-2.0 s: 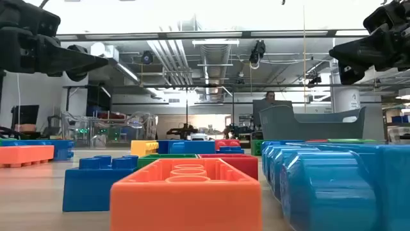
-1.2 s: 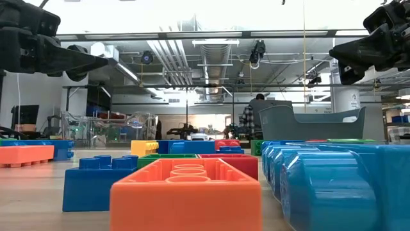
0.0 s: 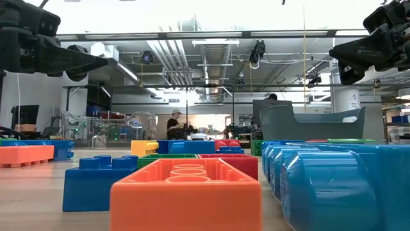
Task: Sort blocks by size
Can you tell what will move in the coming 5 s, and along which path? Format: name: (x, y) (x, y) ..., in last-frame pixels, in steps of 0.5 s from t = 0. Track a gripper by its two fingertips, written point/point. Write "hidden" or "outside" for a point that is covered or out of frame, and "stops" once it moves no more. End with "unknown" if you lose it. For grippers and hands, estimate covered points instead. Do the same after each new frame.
left gripper: (108, 62)/(107, 60) (108, 62)/(107, 60) (109, 59)/(107, 57) (114, 42)/(109, 34) (122, 17)/(112, 0) (109, 39)/(117, 20) (119, 46)/(130, 29) (123, 46)/(134, 29) (127, 46)/(137, 28) (127, 43)/(138, 25) (125, 37)/(135, 19)
right gripper: (329, 52)/(331, 54) (329, 52)/(331, 54) (330, 34)/(329, 39) (314, 14)/(310, 20) (288, 0)/(281, 4) (304, 0)/(302, 4) (301, 0)/(300, 0) (320, 42)/(325, 43) (332, 83)/(347, 84) (323, 115)/(352, 117) (320, 138)/(350, 137)

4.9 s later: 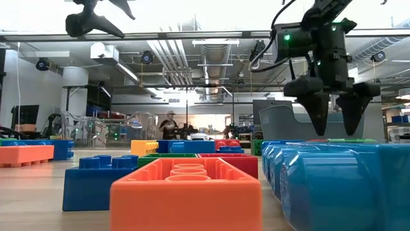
red block: (325, 148) (323, 137) (325, 135) (320, 114) (310, 84) hidden hidden hidden hidden hidden hidden
left gripper: (125, 37)/(135, 19) (124, 37)/(135, 20) (124, 38)/(135, 20) (124, 38)/(135, 20) (124, 37)/(135, 19) (125, 37)/(135, 18) (125, 36)/(135, 16) (124, 39)/(133, 15) (124, 64)/(136, 41) (124, 89)/(140, 68) (142, 125)/(168, 111)
right gripper: (321, 136)/(350, 135) (318, 148)/(349, 146) (327, 144)/(343, 141) (322, 120)/(332, 116) (302, 80)/(316, 78) (287, 67)/(305, 68) (273, 47)/(292, 53) (264, 13)/(277, 24) (266, 25)/(281, 36) (268, 37)/(284, 48) (270, 38)/(281, 47)

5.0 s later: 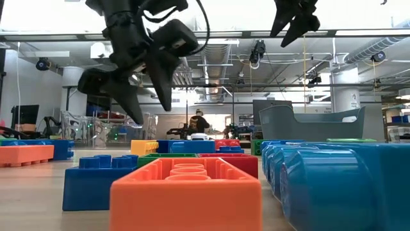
yellow block: (144, 148) (144, 148) (145, 148) (140, 144) (124, 132) (108, 121) (97, 120) (95, 134) (93, 143) stops
left gripper: (142, 125)/(168, 111) (138, 142)/(166, 139) (140, 149)/(161, 148) (135, 148)/(151, 148) (120, 135)/(134, 135) (105, 122)/(117, 122) (108, 102)/(117, 99) (138, 71)/(142, 62) (161, 68)/(163, 61) (171, 103)/(171, 105) (176, 120)/(166, 119)
right gripper: (270, 38)/(281, 47) (272, 35)/(281, 44) (271, 35)/(279, 44) (267, 37)/(276, 46) (258, 43)/(270, 53) (249, 49)/(263, 60) (247, 53)/(261, 64) (253, 54)/(266, 64) (258, 53)/(270, 62) (260, 50)/(273, 60) (259, 50)/(274, 61)

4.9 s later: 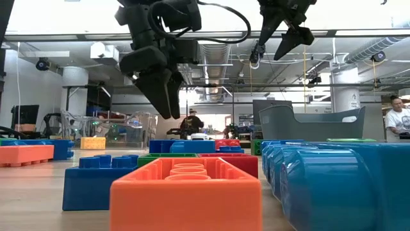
large dark blue block: (169, 148) (169, 148) (169, 148) (169, 148) (169, 148) (170, 148) (173, 142) (181, 108) (199, 58) (204, 50) (205, 51)
left gripper: (177, 119)/(167, 119) (172, 126)/(160, 122) (179, 129)/(165, 126) (174, 140)/(158, 143) (172, 146)/(157, 149) (170, 151)/(156, 154) (169, 146)/(160, 148) (177, 115)/(174, 116) (191, 73)/(201, 64) (195, 65)/(207, 55) (196, 66)/(208, 56)
right gripper: (259, 50)/(274, 60) (259, 51)/(274, 62) (259, 51)/(275, 62) (261, 58)/(278, 67) (263, 59)/(280, 70) (264, 60)/(281, 72) (265, 60)/(280, 71) (260, 53)/(275, 67) (234, 25)/(251, 51) (223, 20)/(239, 48) (215, 22)/(230, 51)

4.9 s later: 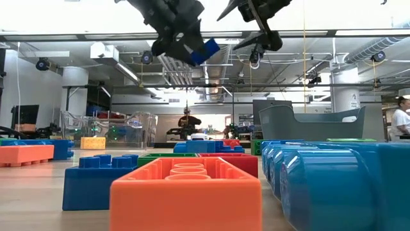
large dark blue block: (204, 51) (205, 50) (206, 48) (215, 53) (294, 87) hidden hidden hidden hidden hidden hidden
orange block: (24, 156) (24, 156) (24, 156) (24, 156) (24, 156) (24, 156) (24, 156) (24, 156) (21, 156) (5, 157) (4, 157)
left gripper: (195, 66)/(208, 56) (196, 65)/(209, 55) (197, 64)/(211, 55) (197, 65)/(210, 55) (174, 83)/(186, 78) (169, 85)/(183, 80) (129, 97)/(145, 87) (90, 103)/(68, 112) (77, 134)/(61, 142) (70, 149)/(59, 156) (70, 150)/(64, 155)
right gripper: (217, 21)/(233, 49) (210, 28)/(222, 56) (203, 35)/(211, 63) (209, 46)/(217, 58) (290, 89)/(297, 89) (311, 101)/(324, 96) (272, 75)/(286, 78) (269, 79)/(283, 82) stops

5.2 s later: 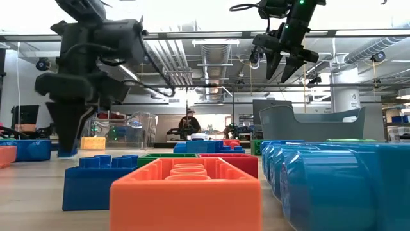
small blue block: (67, 147) (116, 98) (127, 97) (125, 115) (124, 132) (122, 143) stops
left gripper: (72, 148)/(67, 153) (119, 99)/(115, 103) (125, 101)/(131, 101) (136, 83)/(146, 81) (147, 65)/(160, 61) (154, 47)/(168, 41) (155, 30)/(167, 22) (156, 38)/(168, 32) (155, 40)/(166, 34) (135, 55)/(143, 48) (114, 56)/(122, 43)
right gripper: (268, 80)/(282, 83) (268, 80)/(282, 83) (267, 80)/(281, 83) (267, 80)/(281, 83) (267, 80)/(281, 83) (267, 80)/(281, 83) (267, 80)/(281, 83) (267, 80)/(281, 83) (267, 80)/(281, 83) (265, 78)/(278, 82) (253, 70)/(266, 77)

